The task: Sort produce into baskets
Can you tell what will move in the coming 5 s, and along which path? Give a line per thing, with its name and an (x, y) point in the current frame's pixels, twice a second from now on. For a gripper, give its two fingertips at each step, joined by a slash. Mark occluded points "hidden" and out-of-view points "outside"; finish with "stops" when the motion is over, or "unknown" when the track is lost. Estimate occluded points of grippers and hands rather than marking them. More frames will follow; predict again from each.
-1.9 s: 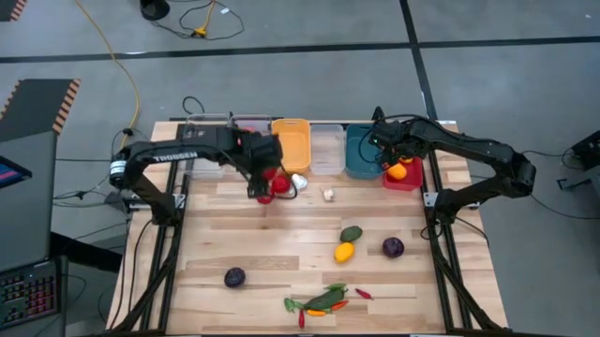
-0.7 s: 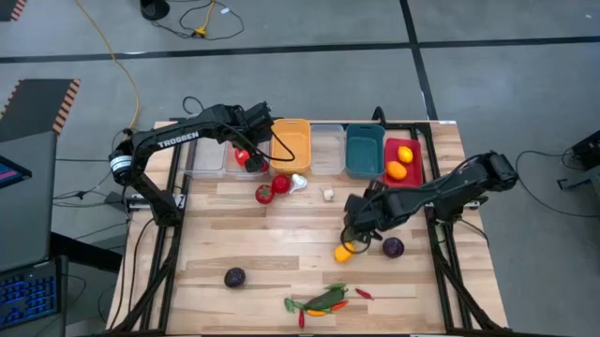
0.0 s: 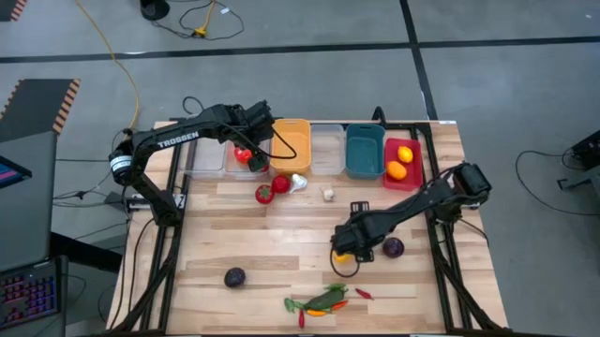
robot's left gripper: (255, 137)/(262, 157) (255, 137)/(262, 157) (255, 137)/(262, 157) (256, 139)/(263, 159) (257, 140)/(263, 160) (258, 146)/(264, 166) (243, 164)/(256, 183) (247, 190)/(265, 205) (253, 189)/(271, 200) stops
robot's right gripper: (358, 239)/(356, 221) (353, 236)/(352, 222) (355, 226)/(354, 214) (366, 176)/(370, 163) (372, 161)/(379, 149) (373, 160)/(382, 146) (373, 160)/(382, 146) (375, 160)/(385, 146) (373, 160)/(384, 146) (365, 170)/(376, 155) (351, 178)/(361, 162)

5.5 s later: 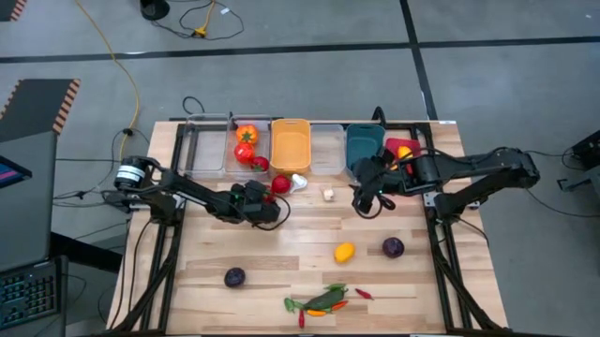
red tomato with green stem: (265, 195) (266, 196) (263, 185) (251, 154) (244, 160) (239, 164) stops
robot's left gripper: (258, 191)/(276, 200) (262, 193)/(275, 200) (264, 191)/(275, 199) (250, 152)/(262, 161) (244, 143)/(258, 153) stops
robot's right gripper: (348, 186)/(357, 169) (348, 187)/(356, 171) (348, 193)/(355, 176) (348, 193)/(355, 176) (349, 210)/(355, 193) (369, 225)/(377, 209) (374, 234)/(381, 217) (372, 238)/(382, 216) (375, 246)/(383, 223) (387, 256)/(392, 233) (392, 254)/(397, 231)

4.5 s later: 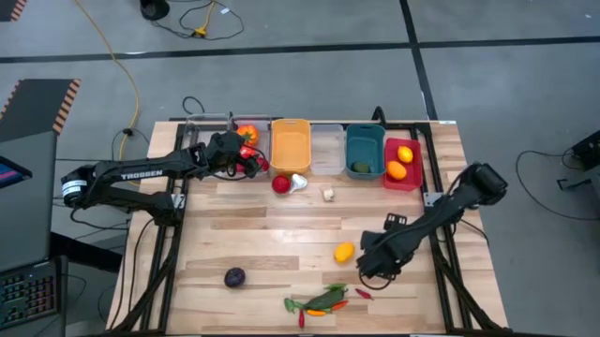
robot's left gripper: (243, 144)/(258, 155) (244, 144)/(259, 155) (244, 144)/(259, 155) (244, 144)/(259, 155) (244, 144)/(259, 155) (244, 144)/(259, 155) (244, 144)/(259, 155) (244, 144)/(259, 155) (244, 145)/(259, 156) (259, 149)/(270, 162) (271, 154)/(278, 171)
robot's right gripper: (387, 256)/(392, 233) (392, 254)/(397, 231) (390, 250)/(394, 227) (389, 250)/(394, 227) (394, 245)/(399, 222) (391, 245)/(400, 225) (390, 252)/(398, 232) (392, 253)/(400, 232) (392, 251)/(398, 234) (349, 223)/(357, 207) (316, 173)/(327, 158)

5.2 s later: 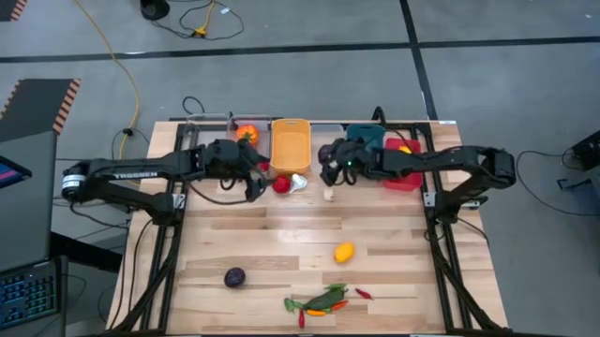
dark purple cabbage: (234, 277) (234, 277) (234, 277) (234, 277) (234, 277) (234, 277) hidden hidden hidden hidden (316, 165)
robot's left gripper: (270, 162)/(276, 181) (261, 195)/(263, 216) (247, 223)/(248, 244) (241, 243)/(242, 265) (240, 247)/(241, 268) (236, 259)/(236, 281) (237, 268)/(237, 291) (237, 269)/(237, 288) (255, 259)/(255, 277) (306, 197)/(307, 214) (323, 148)/(328, 164)
robot's right gripper: (319, 161)/(332, 147) (323, 153)/(337, 140) (323, 153)/(337, 140) (322, 154)/(336, 141) (322, 153)/(337, 139) (322, 154)/(337, 140) (322, 154)/(337, 140) (320, 156)/(335, 142) (318, 172)/(330, 153) (330, 211)/(336, 188) (334, 230)/(338, 205)

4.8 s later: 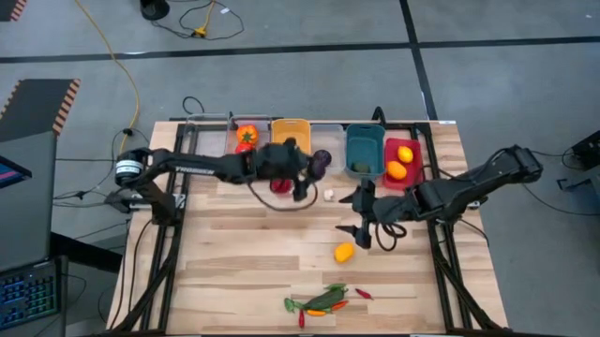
dark purple cabbage: (315, 169) (318, 158) (321, 147) (324, 138) (327, 138) stops
yellow lemon: (344, 252) (344, 252) (344, 252) (344, 252) (344, 252) (344, 252) (344, 252) hidden hidden (409, 164) hidden
robot's left gripper: (317, 161)/(321, 177) (321, 143)/(327, 158) (325, 140)/(334, 159) (318, 138)/(324, 161) (288, 148)/(294, 173) (279, 182)/(281, 209) (276, 199)/(277, 227) stops
robot's right gripper: (335, 227)/(338, 202) (334, 235)/(336, 211) (334, 245)/(336, 220) (340, 256)/(340, 232) (344, 267)/(341, 242) (343, 263)/(341, 242) (344, 251)/(343, 235) (378, 176)/(386, 162) (395, 158)/(406, 146) (397, 159)/(413, 144) (390, 168)/(405, 152)

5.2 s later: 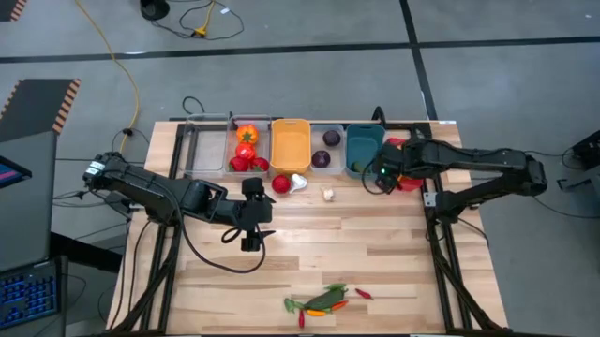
red chili pepper: (364, 294) (364, 294) (364, 294) hidden hidden hidden hidden (335, 246) (326, 233) (310, 207) (299, 190)
robot's left gripper: (275, 203)/(275, 230) (274, 203)/(275, 230) (274, 203)/(275, 230) (274, 203)/(275, 230) (274, 203)/(275, 230) (274, 203)/(275, 230) (274, 203)/(275, 230) (279, 203)/(280, 230) (294, 200)/(294, 229) (301, 196)/(302, 225) (293, 192)/(296, 216)
robot's right gripper: (383, 172)/(397, 155) (356, 220)/(364, 199) (352, 278)/(355, 256) (354, 298)/(357, 279) (355, 299)/(358, 281) (357, 295)/(359, 287) (357, 290)/(357, 290) (343, 272)/(343, 272) (307, 221)/(307, 220) (299, 208)/(299, 207) (298, 161)/(298, 160)

